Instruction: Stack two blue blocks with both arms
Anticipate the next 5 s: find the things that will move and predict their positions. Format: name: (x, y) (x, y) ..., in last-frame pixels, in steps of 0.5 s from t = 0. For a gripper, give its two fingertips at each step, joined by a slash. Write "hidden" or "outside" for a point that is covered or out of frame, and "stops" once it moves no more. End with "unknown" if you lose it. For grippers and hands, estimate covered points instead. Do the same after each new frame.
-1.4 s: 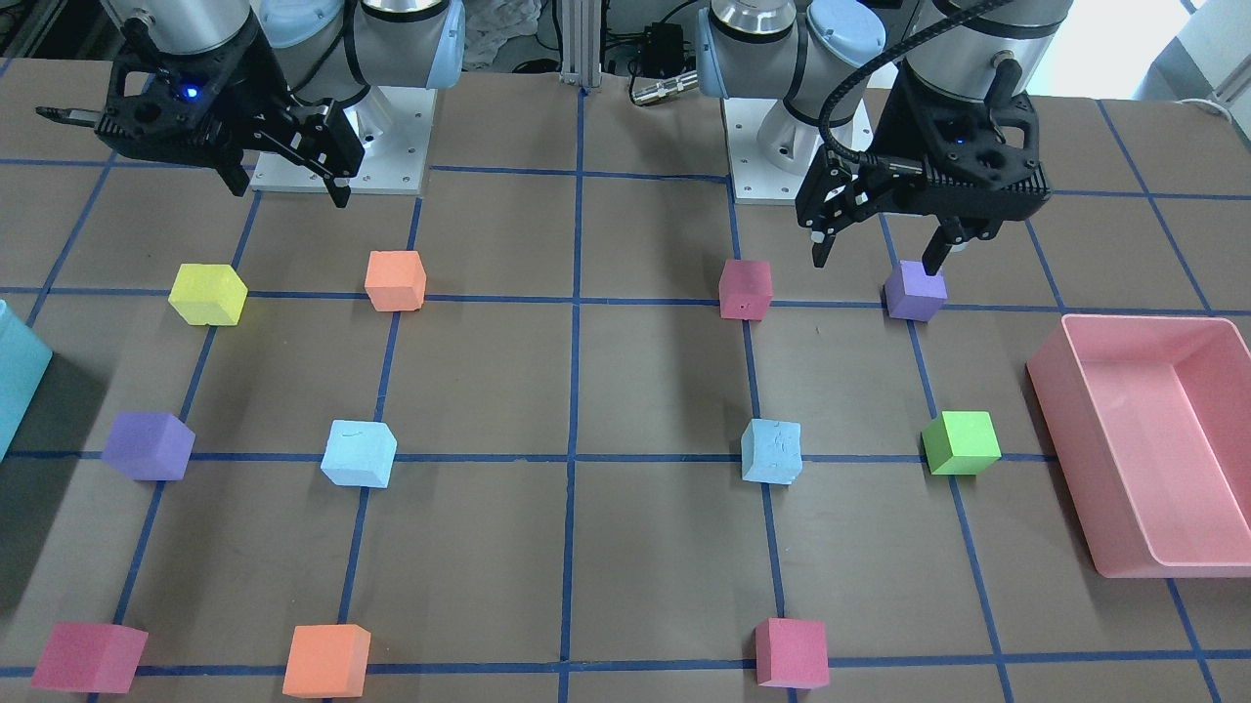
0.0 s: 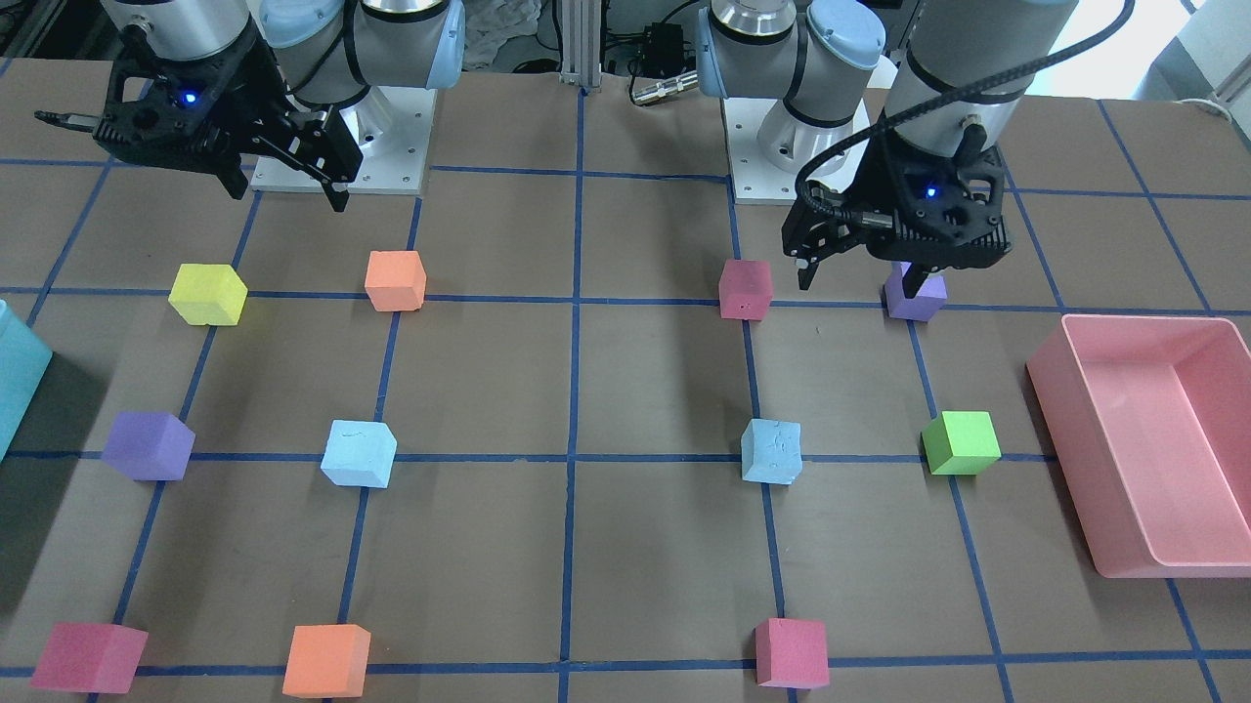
light blue block: (360, 453) (360, 453) (360, 453) (360, 453) (360, 453) (405, 438) (469, 417) (532, 395) (550, 393) (559, 394) (563, 394)
robot's left gripper: (894, 300)/(801, 293) (851, 377)/(771, 371) (821, 419)/(749, 414) (810, 445)/(741, 440) (799, 457)/(743, 452) (790, 461)/(750, 457) (795, 463)/(754, 459) (798, 467)/(756, 463) (800, 466)/(757, 462) (805, 461)/(762, 458) (808, 457)/(764, 453)
robot's right gripper: (340, 207)/(248, 196) (352, 312)/(265, 301) (369, 437)/(289, 427) (383, 466)/(308, 457) (388, 456)/(326, 448) (383, 451)/(340, 445) (485, 420)/(440, 418) (562, 383)/(522, 383) (580, 378)/(542, 379) (582, 382)/(544, 383) (594, 382)/(532, 383)

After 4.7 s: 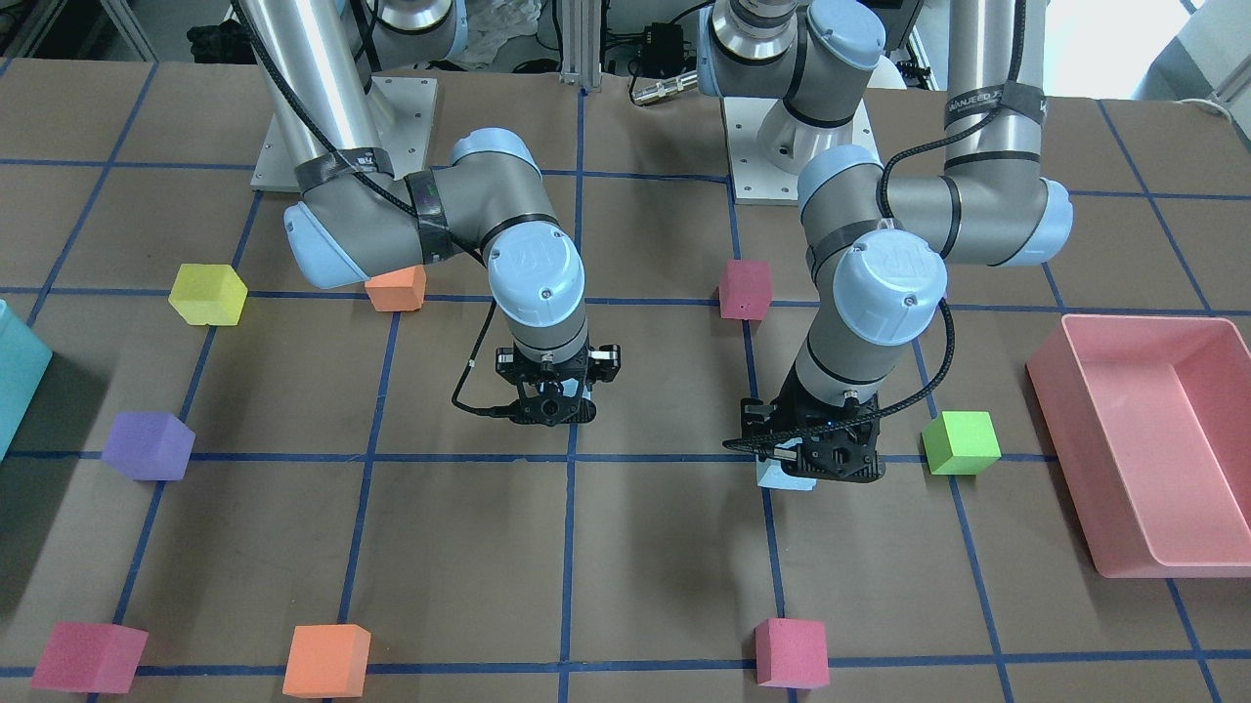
light blue block: (786, 459) (787, 455) (767, 445) (695, 419) (623, 392) (589, 377) (571, 367) (561, 361) stops
robot's left gripper: (807, 460)/(763, 456) (808, 455)/(763, 451) (809, 453)/(763, 449) (762, 448)/(716, 445) (642, 398)/(597, 396) (597, 365)/(554, 364) (586, 367)/(544, 366) (584, 371)/(542, 371) (593, 371)/(530, 374) (621, 371)/(543, 373) (813, 342)/(724, 338)
robot's right gripper: (585, 383)/(541, 383) (596, 381)/(525, 382) (522, 371)/(439, 372) (389, 312)/(294, 312) (348, 268)/(249, 265) (326, 251)/(227, 243) (325, 241)/(226, 233) stops

